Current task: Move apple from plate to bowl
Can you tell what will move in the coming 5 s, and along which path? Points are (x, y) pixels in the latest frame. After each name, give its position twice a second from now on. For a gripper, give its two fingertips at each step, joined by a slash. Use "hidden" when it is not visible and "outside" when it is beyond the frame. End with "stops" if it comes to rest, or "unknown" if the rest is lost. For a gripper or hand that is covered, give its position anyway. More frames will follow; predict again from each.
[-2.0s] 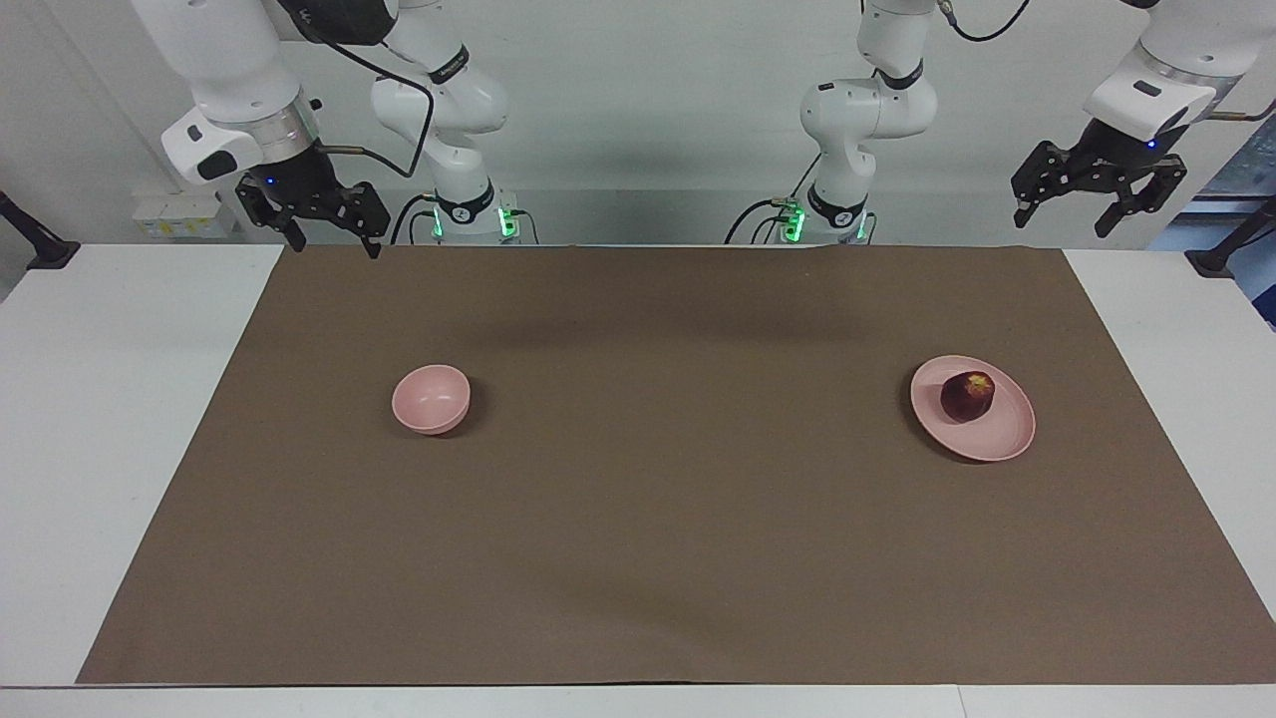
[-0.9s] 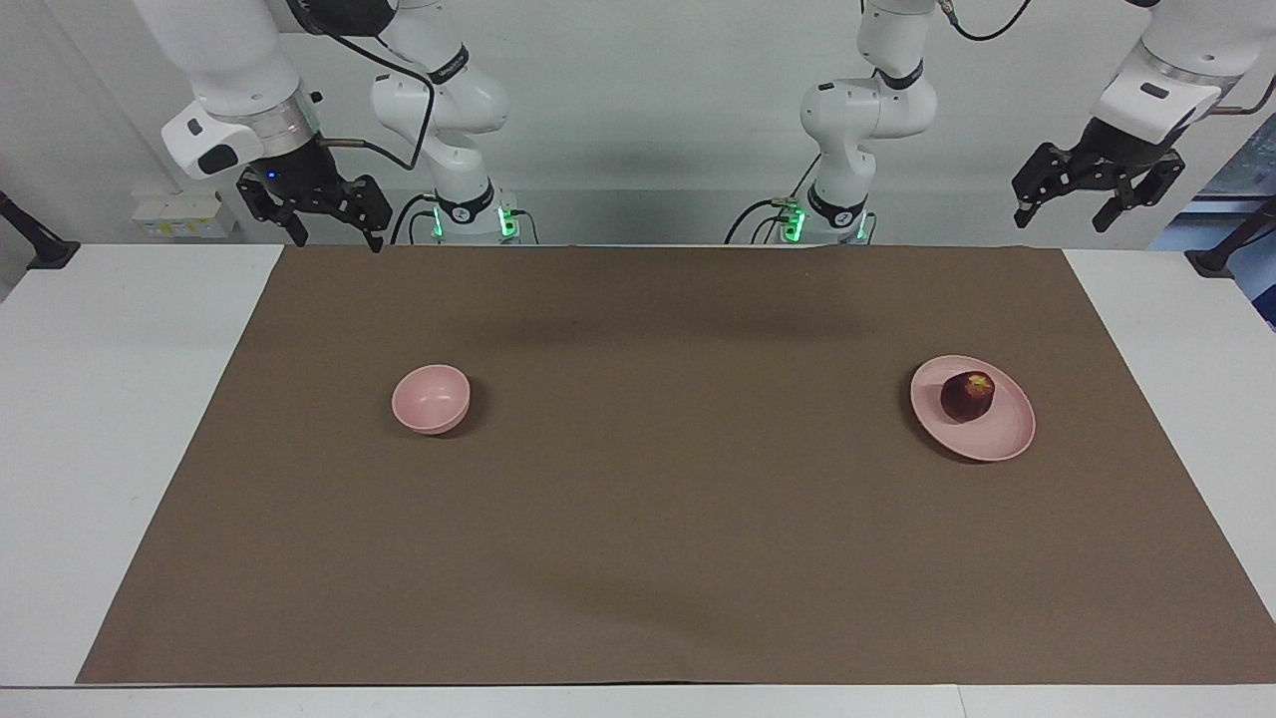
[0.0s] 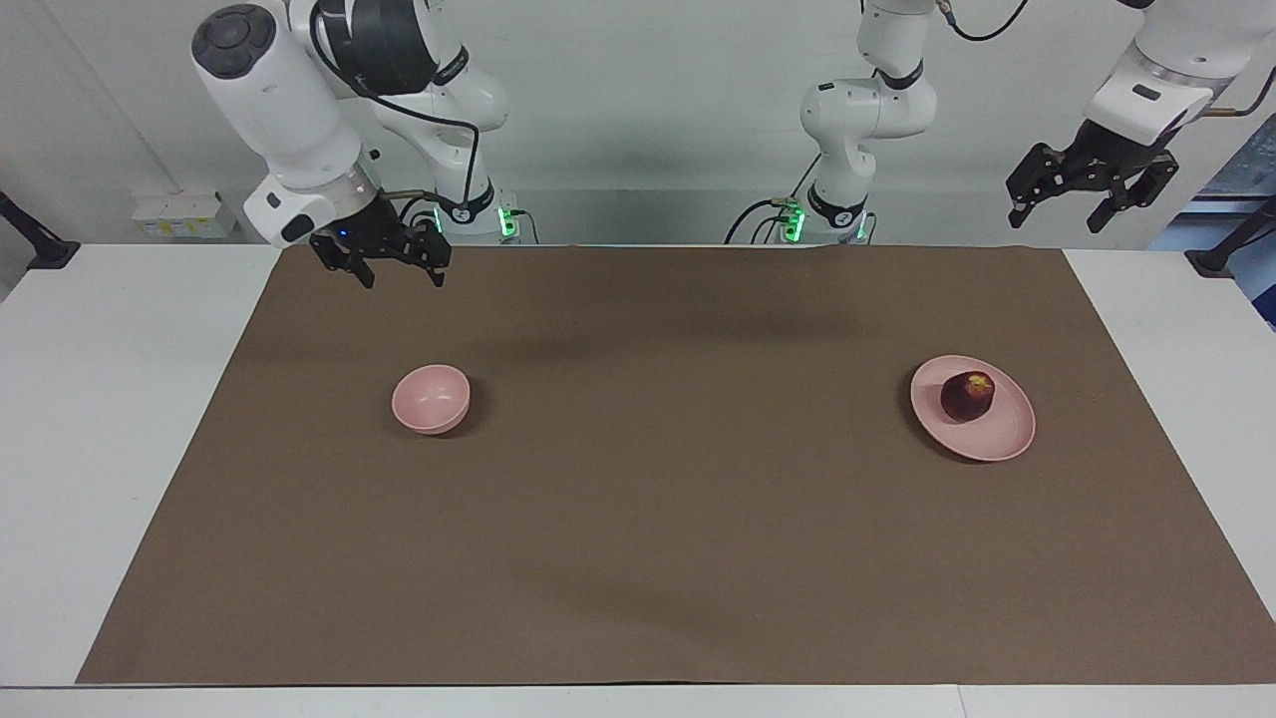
dark red apple: (967, 395) (967, 395) (967, 395) (967, 395) (967, 395) (967, 395) (972, 391) (918, 359) (838, 346) (786, 322) (776, 323)
robot's left gripper: (1019, 222)/(1092, 226) (1006, 258)/(1076, 261) (974, 328)/(1036, 330) (953, 382)/(1010, 383) (954, 396)/(1009, 396) (956, 398)/(994, 398) (966, 391)/(1001, 391) (912, 356)/(943, 361) (841, 340)/(863, 351) (790, 315)/(811, 331) (771, 320)/(793, 335)
robot's right gripper: (376, 285)/(440, 283) (471, 338)/(527, 341) (561, 339)/(607, 354) (622, 335)/(660, 358) (655, 330)/(690, 356) (675, 324)/(709, 352) (691, 327)/(720, 359) (704, 326)/(728, 361) (724, 323)/(746, 359) (753, 332)/(775, 368) (762, 327)/(785, 362)

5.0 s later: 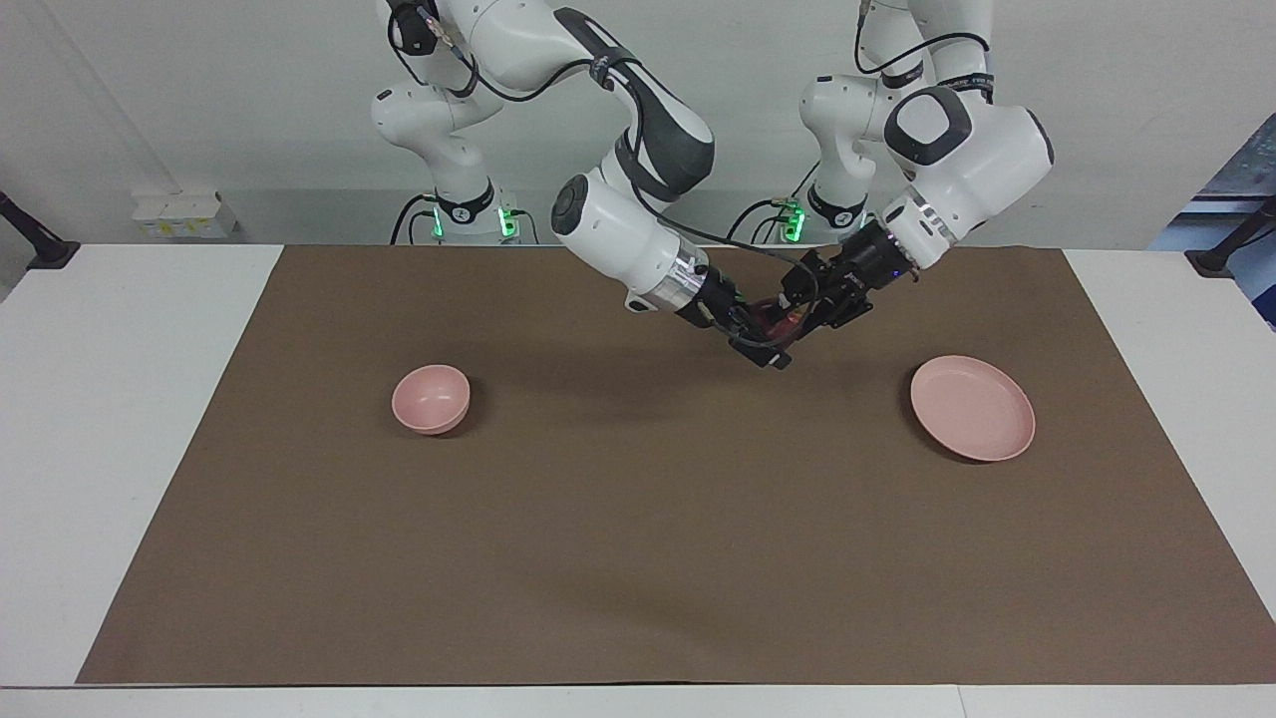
dark red apple: (776, 323) (776, 323) (763, 320) (725, 314) (613, 324) (502, 334) (434, 351) (421, 373) (426, 393) (430, 399) (433, 401)
robot's left gripper: (771, 320)/(793, 335) (774, 322)/(796, 337) (777, 320)/(811, 338) (806, 342)/(859, 354) (889, 357)/(952, 363) (984, 300)/(1059, 306) (1010, 234)/(1088, 241) (1009, 222)/(1087, 228) stops
robot's right gripper: (762, 327)/(785, 362) (769, 330)/(788, 358) (767, 332)/(785, 356) (715, 319)/(743, 337) (627, 322)/(665, 326) (490, 349)/(534, 342) (409, 368)/(456, 358) (404, 392)/(447, 383) (412, 407)/(451, 400) (405, 411)/(459, 401) (357, 375)/(421, 368)

